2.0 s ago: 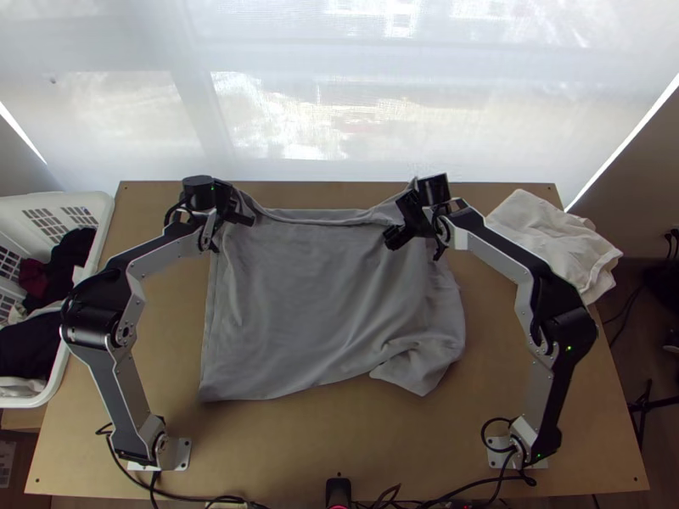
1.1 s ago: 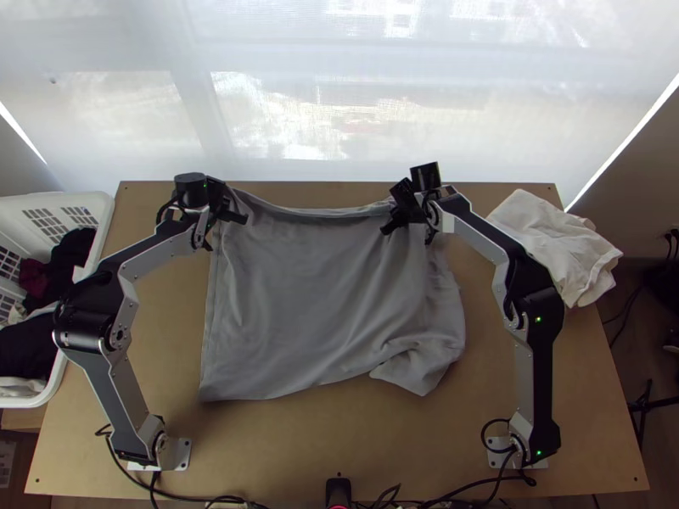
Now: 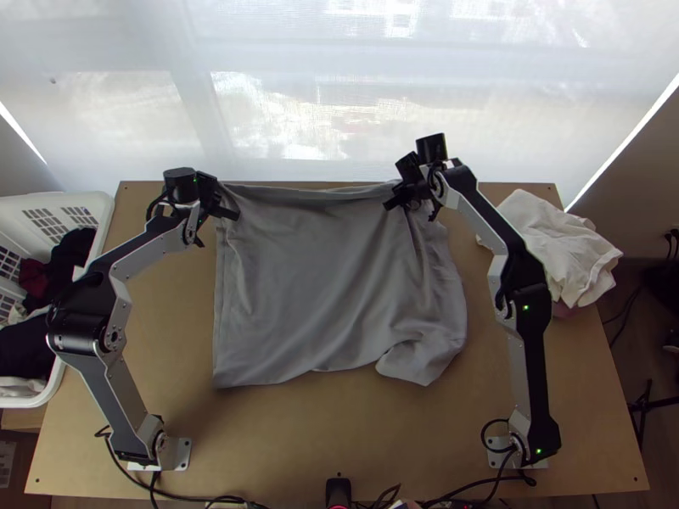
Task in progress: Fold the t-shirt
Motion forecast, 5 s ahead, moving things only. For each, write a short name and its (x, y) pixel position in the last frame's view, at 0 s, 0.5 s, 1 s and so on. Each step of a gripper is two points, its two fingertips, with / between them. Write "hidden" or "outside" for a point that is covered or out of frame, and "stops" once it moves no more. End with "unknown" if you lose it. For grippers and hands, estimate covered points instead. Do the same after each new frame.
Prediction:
grey t-shirt: (335, 280) (335, 281) (335, 279) (336, 281) (337, 282) (338, 287) (340, 295) stops
robot's left gripper: (216, 189)/(216, 189) (215, 190)/(215, 190) (213, 191)/(213, 191) (211, 191)/(211, 191) (212, 199)/(212, 199) (204, 210)/(204, 210) (208, 231)/(208, 231) (214, 249)/(214, 249) (210, 273)/(225, 284) (197, 311)/(223, 331) (198, 364)/(219, 377)
robot's right gripper: (393, 189)/(399, 185) (398, 195)/(400, 194) (397, 184)/(398, 184) (400, 178)/(401, 177) (403, 184)/(404, 183) (410, 197)/(410, 197) (413, 221)/(413, 220) (417, 256)/(418, 255) (408, 284)/(429, 265) (417, 282)/(445, 261) (424, 295)/(453, 272)

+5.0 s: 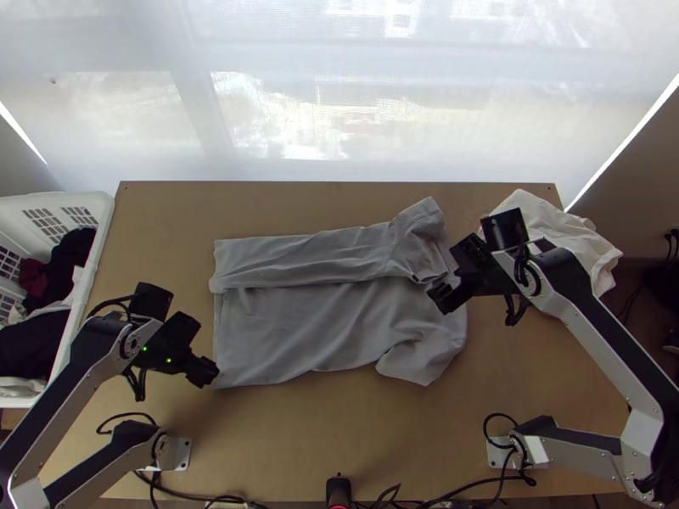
grey t-shirt: (344, 298) (344, 298) (344, 298) (344, 298) (344, 298) (344, 297) (343, 296) (339, 287) (342, 273) (342, 266) (340, 264)
robot's left gripper: (198, 364)/(219, 377) (206, 377)/(226, 386) (220, 383)/(226, 385) (225, 382)/(225, 382) (223, 376)/(223, 376) (221, 375)/(221, 375) (218, 373)/(218, 373) (205, 345)/(205, 345) (201, 306)/(201, 306) (201, 258)/(201, 258) (205, 236)/(205, 236)
robot's right gripper: (424, 295)/(453, 272) (424, 305)/(453, 280) (421, 328)/(448, 299) (418, 390)/(432, 350) (416, 399)/(424, 359) (419, 380)/(423, 356) (419, 350)/(419, 348) (418, 315)/(419, 314) (426, 265)/(427, 264) (428, 223)/(429, 222) (424, 197)/(425, 197)

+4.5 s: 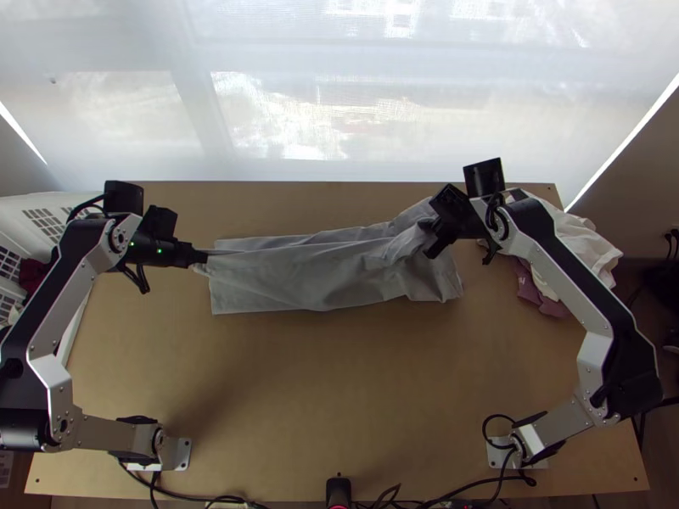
grey t-shirt: (342, 266) (340, 264) (339, 261) (338, 259) (338, 259) (338, 259) (339, 258) (340, 257) (336, 251) (309, 242) (279, 241)
robot's left gripper: (201, 258)/(201, 258) (205, 236)/(205, 236) (211, 229)/(211, 229) (206, 248)/(229, 250) (199, 263)/(228, 263) (206, 263)/(235, 264) (217, 268)/(243, 270) (235, 273)/(236, 273) (241, 236)/(242, 236) (212, 213)/(213, 213) (181, 213)/(182, 212)
robot's right gripper: (428, 223)/(429, 222) (424, 197)/(425, 197) (425, 197)/(426, 196) (413, 218)/(437, 200) (395, 205)/(423, 181) (372, 241)/(396, 215) (365, 262)/(387, 237) (368, 274)/(388, 249) (367, 284)/(387, 259) (343, 283)/(362, 256) (328, 263)/(349, 235)

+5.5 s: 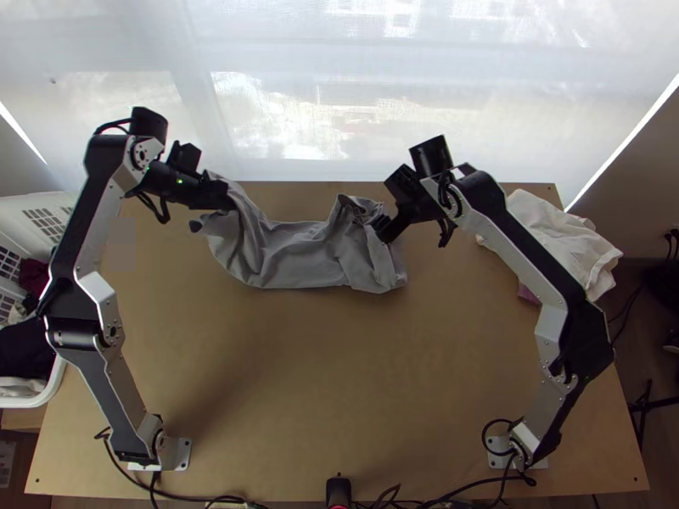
grey t-shirt: (307, 243) (330, 240) (337, 243) (344, 247) (350, 250) stops
robot's left gripper: (236, 209)/(237, 209) (309, 209)/(310, 209) (362, 219)/(363, 219) (377, 242)/(386, 243) (322, 227)/(345, 229) (284, 249)/(306, 250) (288, 256)/(310, 258) (287, 249)/(310, 251) (308, 233)/(331, 235) (305, 247)/(328, 249) (301, 234)/(325, 236)
robot's right gripper: (367, 226)/(394, 200) (390, 238)/(419, 213) (407, 237)/(437, 214) (417, 239)/(448, 218) (410, 243)/(440, 220) (355, 251)/(378, 224) (346, 269)/(367, 245) (351, 273)/(372, 251) (352, 272)/(373, 249) (353, 271)/(375, 249) (352, 263)/(375, 239)

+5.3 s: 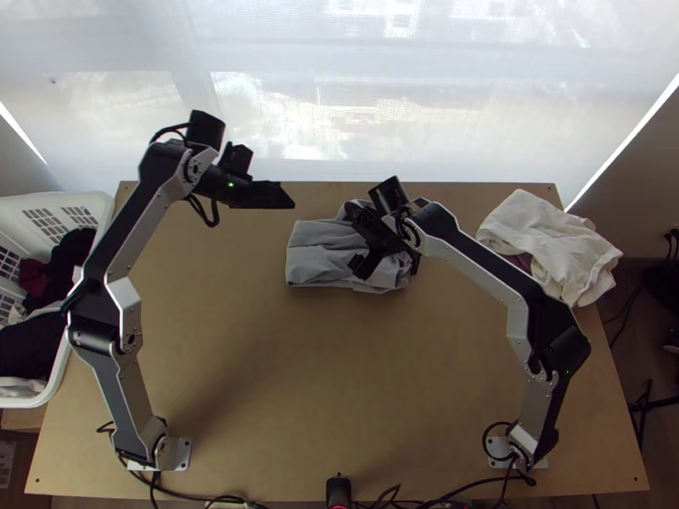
grey t-shirt: (350, 250) (350, 250) (350, 250) (350, 250) (351, 249) (354, 246) (361, 240) (399, 204) (502, 169) (584, 177) (611, 209)
robot's left gripper: (273, 208)/(299, 209) (212, 216)/(238, 213) (204, 232)/(229, 229) (203, 242)/(228, 239) (202, 245)/(228, 242) (202, 249)/(227, 245) (202, 247)/(228, 244) (203, 243)/(229, 240) (200, 244)/(227, 241) (195, 252)/(222, 249) (190, 257)/(216, 254)
robot's right gripper: (347, 265)/(368, 237) (337, 274)/(349, 238) (326, 297)/(333, 260) (324, 295)/(330, 259) (328, 279)/(335, 244) (334, 267)/(335, 259) (340, 247)/(341, 244) (383, 184)/(386, 181) (509, 133)/(514, 130) (647, 141)/(652, 139) (617, 187)/(621, 186)

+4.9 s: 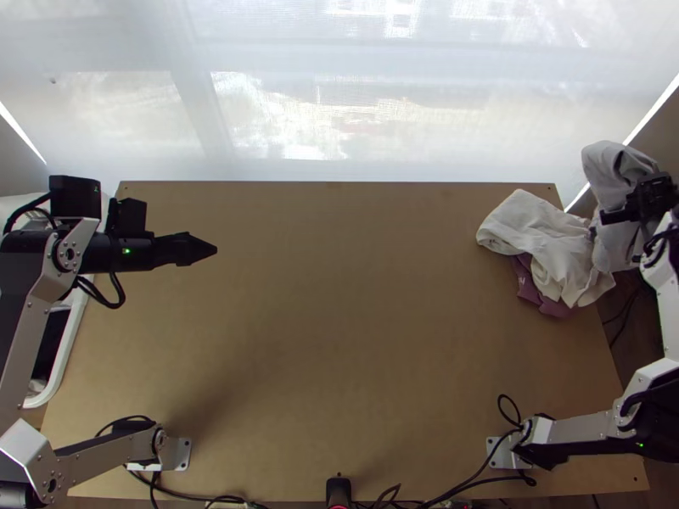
grey t-shirt: (624, 201) (571, 231) (558, 235) (558, 235) (557, 238) stops
robot's left gripper: (193, 256)/(219, 253) (174, 262)/(202, 258) (173, 263)/(201, 259) (173, 268)/(200, 264) (173, 276)/(201, 272) (173, 279)/(201, 276) (144, 276)/(180, 278) (117, 311)/(160, 313) (107, 322)/(151, 320) (111, 334)/(152, 328) (110, 336)/(152, 329)
robot's right gripper: (639, 176)/(644, 174) (548, 229)/(552, 227) (507, 255)/(539, 241) (532, 210)/(577, 197) (520, 228)/(558, 220) (522, 245)/(558, 239) (538, 198)/(585, 194) (503, 249)/(551, 246) (519, 301)/(565, 306) (522, 307)/(565, 317) (522, 308)/(565, 318)

